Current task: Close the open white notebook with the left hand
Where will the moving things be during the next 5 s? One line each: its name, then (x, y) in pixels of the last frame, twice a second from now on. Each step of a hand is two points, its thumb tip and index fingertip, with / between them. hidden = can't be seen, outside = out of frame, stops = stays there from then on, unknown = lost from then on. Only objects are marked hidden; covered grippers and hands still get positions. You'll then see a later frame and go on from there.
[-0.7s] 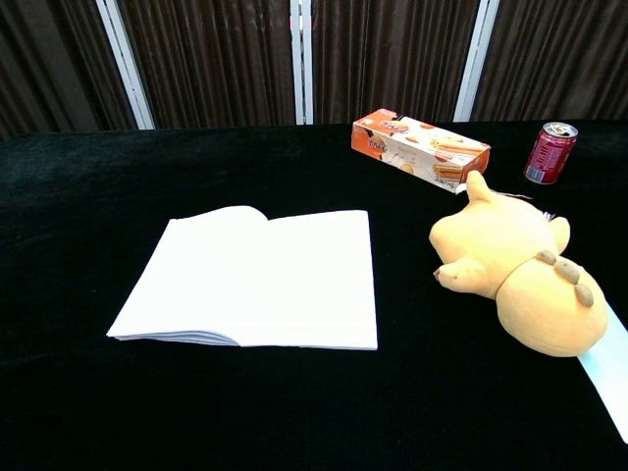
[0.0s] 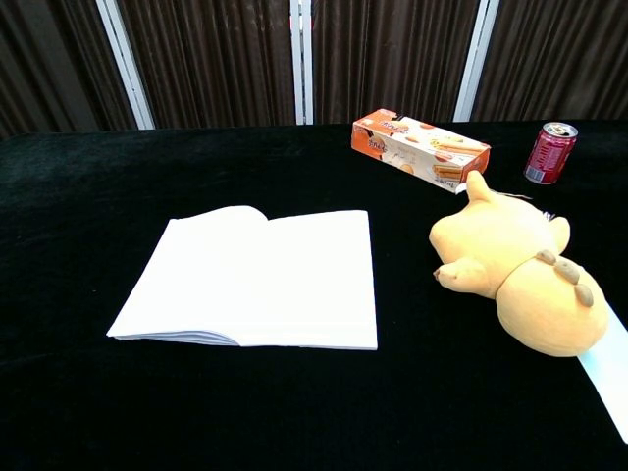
white notebook: (255, 279) (255, 279) (255, 279) (255, 279) (256, 278) (256, 274) (260, 266) (283, 264) (308, 274) (308, 283) (308, 283)
left robot hand: outside outside (60, 333)/(111, 212) (120, 343)/(167, 232) (143, 339)/(190, 239) (155, 324)/(204, 235) (162, 288)/(214, 194) (191, 248)/(239, 142) (199, 230)/(235, 118) (153, 240)/(187, 118) outside

